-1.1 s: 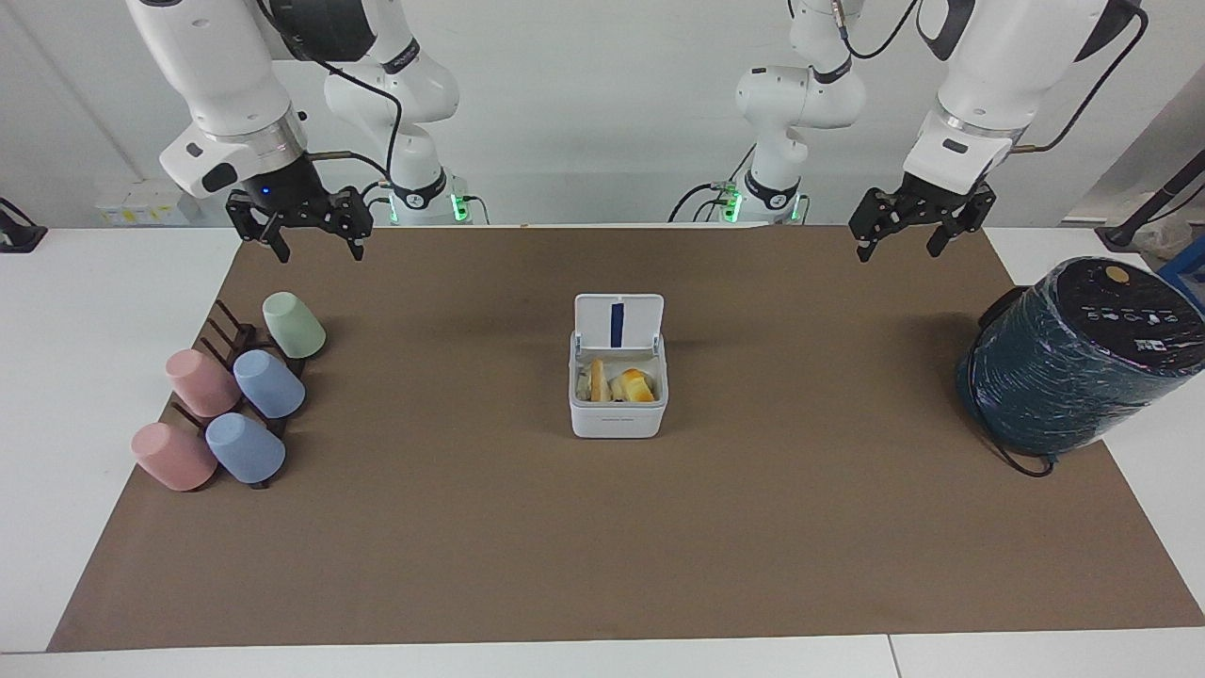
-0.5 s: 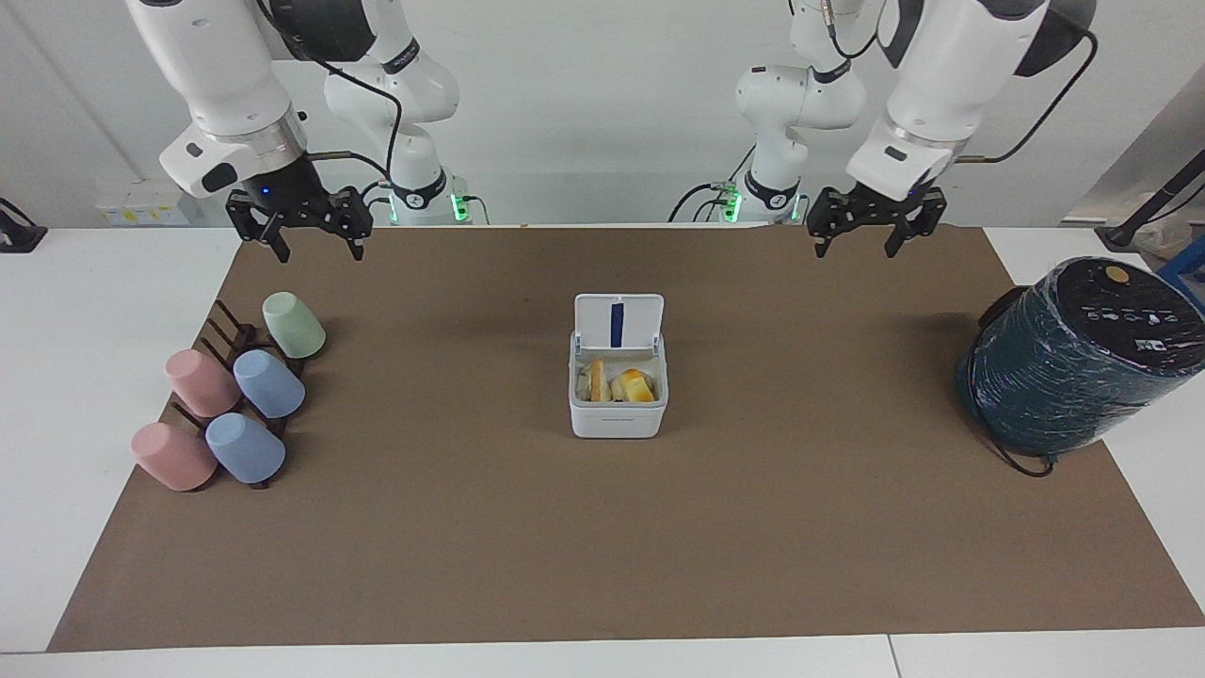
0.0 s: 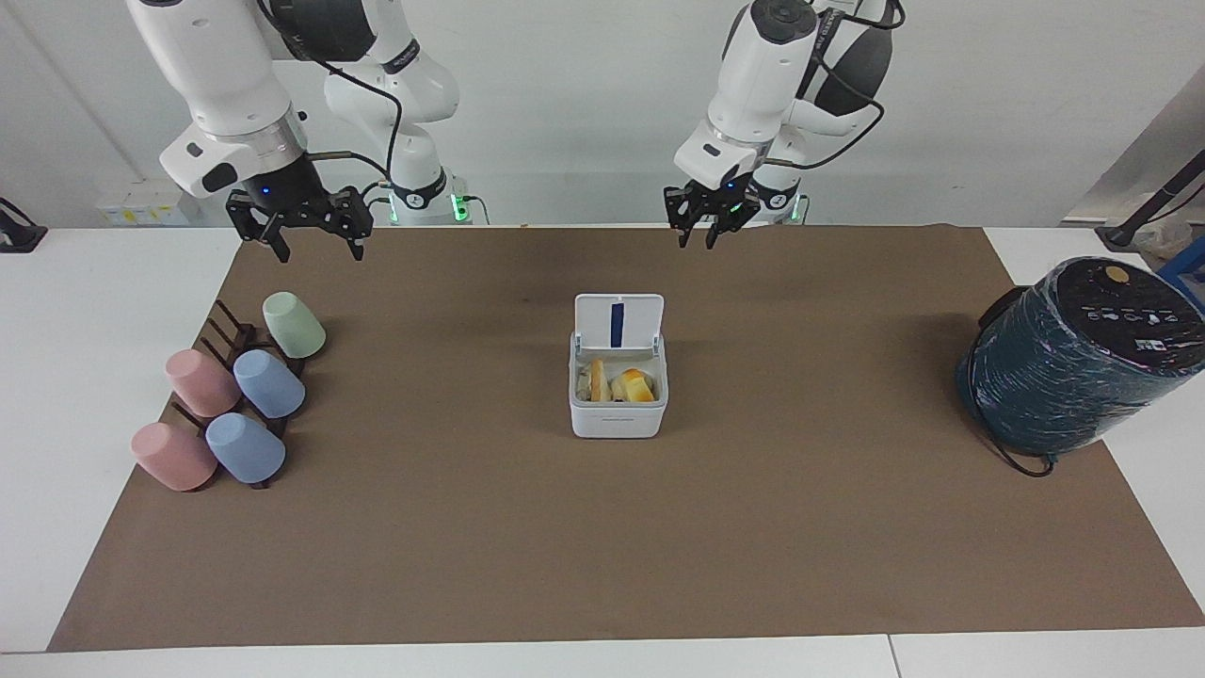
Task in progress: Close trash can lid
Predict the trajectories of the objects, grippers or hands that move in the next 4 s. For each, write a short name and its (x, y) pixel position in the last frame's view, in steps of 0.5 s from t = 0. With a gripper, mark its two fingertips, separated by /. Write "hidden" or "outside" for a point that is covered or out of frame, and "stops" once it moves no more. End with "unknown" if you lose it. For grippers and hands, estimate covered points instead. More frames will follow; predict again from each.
white trash can lid: (618, 322) (618, 322) (618, 332) (618, 350) (618, 365) stops
robot's left gripper: (682, 244)/(711, 245) (637, 282)/(647, 283) (621, 319)/(630, 320) (613, 354)/(622, 355) (608, 386)/(617, 387) (606, 391)/(616, 392) (676, 366)/(689, 366) (804, 347)/(822, 348) (891, 292)/(934, 297)

